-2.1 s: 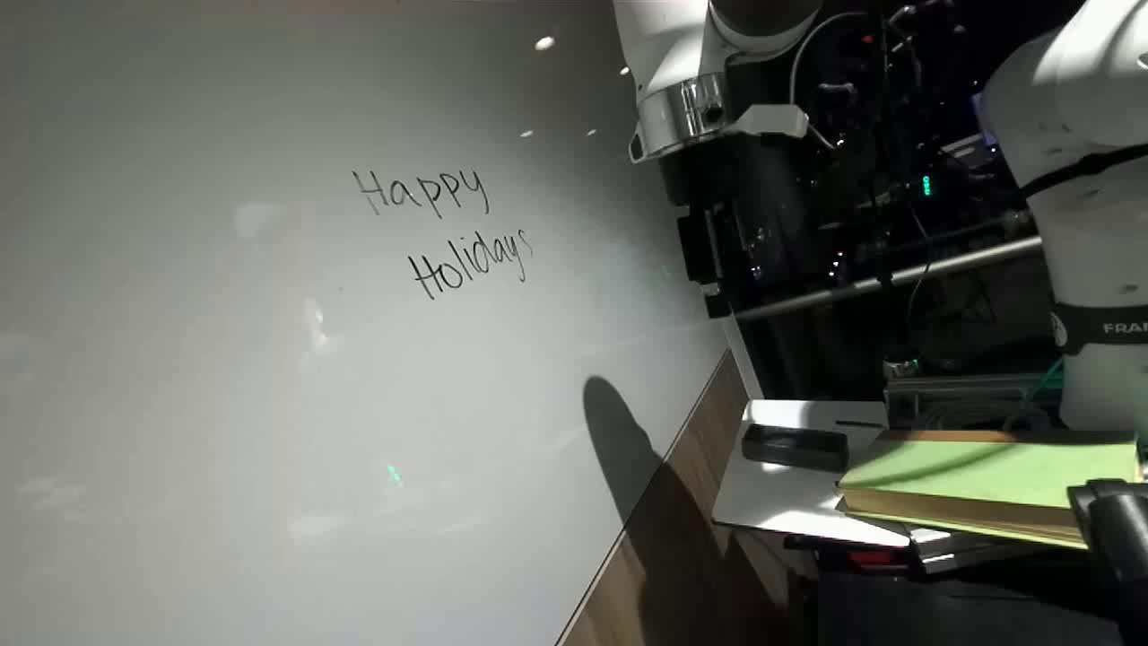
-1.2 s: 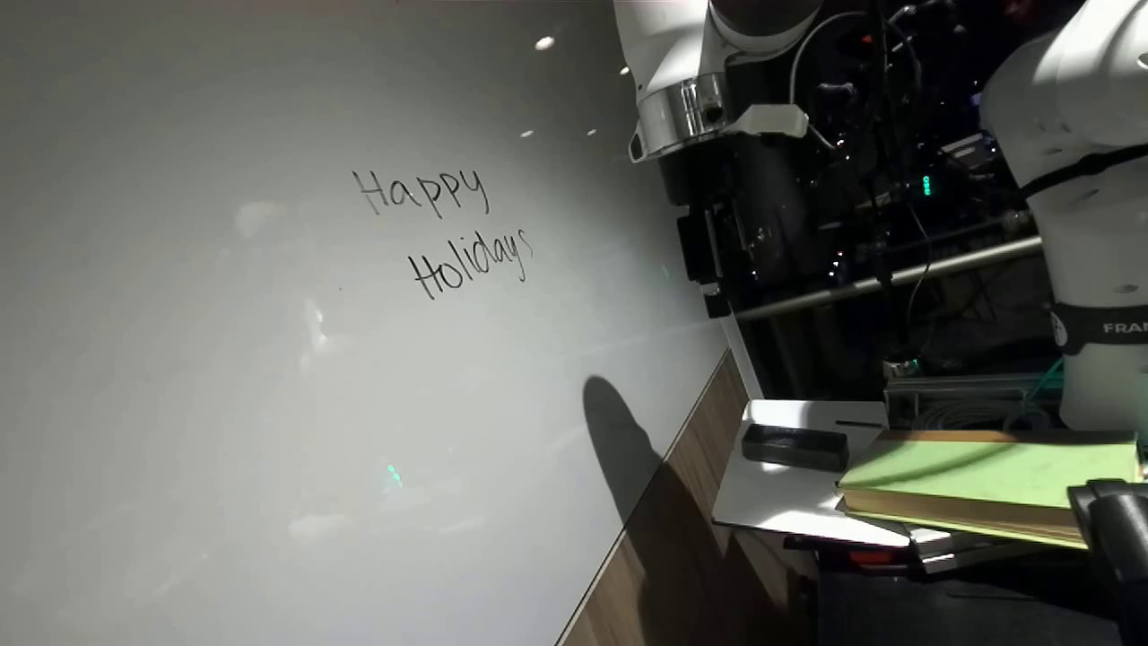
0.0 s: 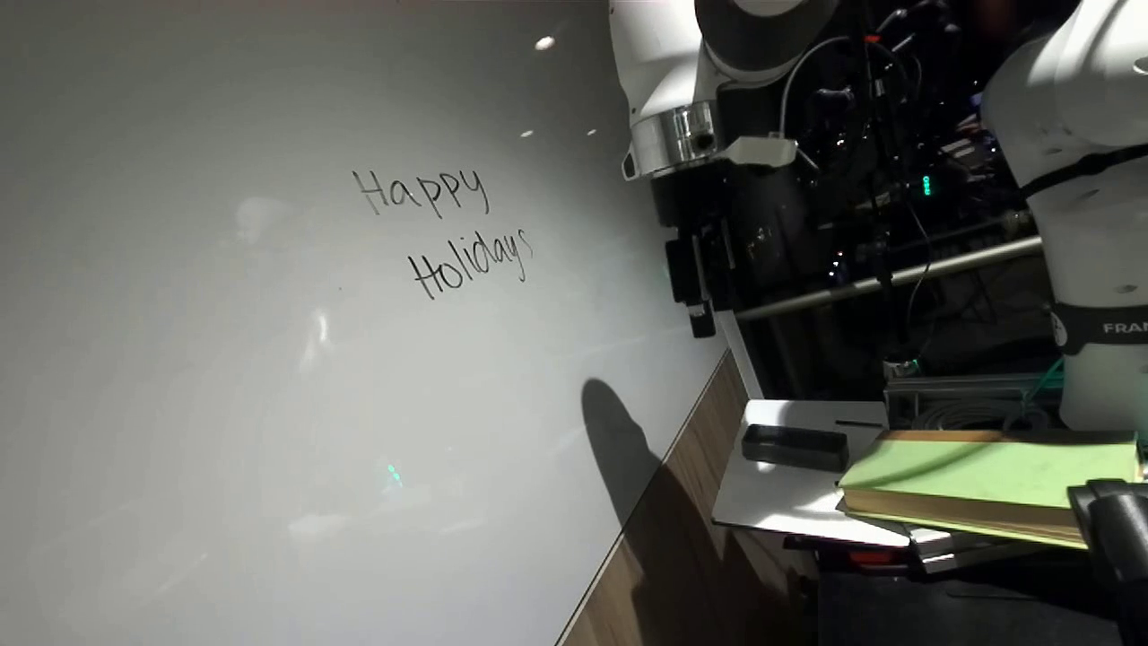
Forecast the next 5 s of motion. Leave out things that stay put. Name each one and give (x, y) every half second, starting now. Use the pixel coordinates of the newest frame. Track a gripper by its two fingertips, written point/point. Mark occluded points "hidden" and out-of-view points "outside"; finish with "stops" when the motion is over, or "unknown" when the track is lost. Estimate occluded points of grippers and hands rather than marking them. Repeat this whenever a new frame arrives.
black whiteboard eraser: (795, 447) (795, 447) (795, 447) (795, 447) (795, 447) (788, 450) (773, 456) (763, 455) stops
gripper: (721, 309)/(705, 334) (723, 333)/(702, 365) (749, 349)/(730, 385) (794, 390)/(780, 428) (829, 422)/(821, 464) (821, 448)/(819, 484) (807, 455)/(808, 484) (793, 450)/(795, 479) (788, 451)/(791, 481) (783, 438)/(788, 483) (738, 407)/(726, 445)

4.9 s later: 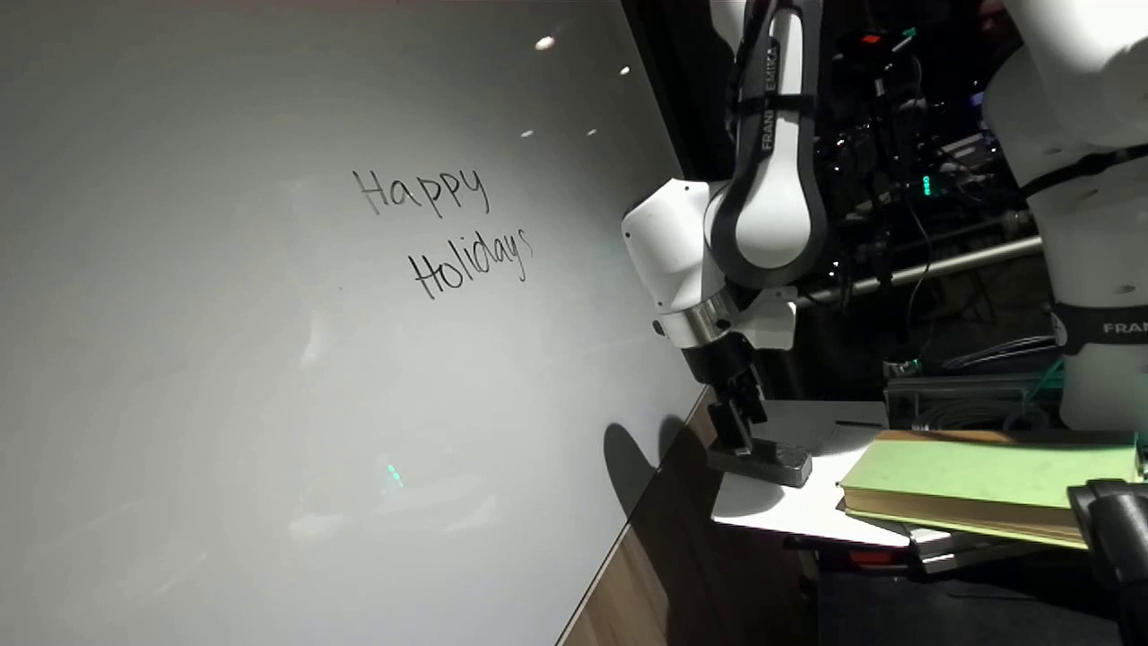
gripper: (759, 423)/(754, 464) (697, 366)/(677, 397) (698, 355)/(677, 384) (695, 348)/(674, 376) (697, 363)/(675, 393) (713, 396)/(694, 435) (741, 410)/(724, 453) (780, 444)/(766, 489) (780, 454)/(771, 500) (771, 442)/(763, 485) (768, 455)/(764, 501)

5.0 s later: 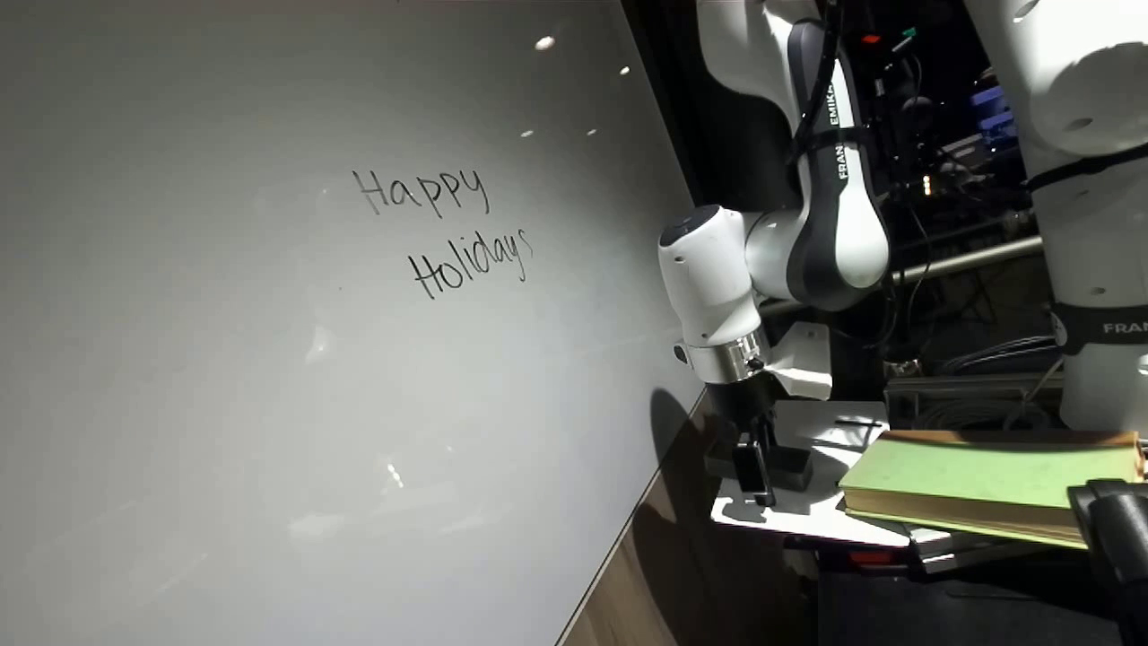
black whiteboard eraser: (759, 465) (756, 468) (755, 470) (755, 469) (738, 459) (705, 441) (644, 391) (599, 294) (566, 196) (537, 180) (520, 194)
gripper: (768, 455)/(764, 501) (756, 455)/(753, 502) (745, 442)/(738, 487) (745, 451)/(740, 482) (743, 454)/(739, 480) (702, 428)/(695, 452) (638, 378)/(626, 397) (586, 294)/(567, 308) (572, 179)/(549, 184) (542, 169)/(515, 170) (511, 185)/(480, 188)

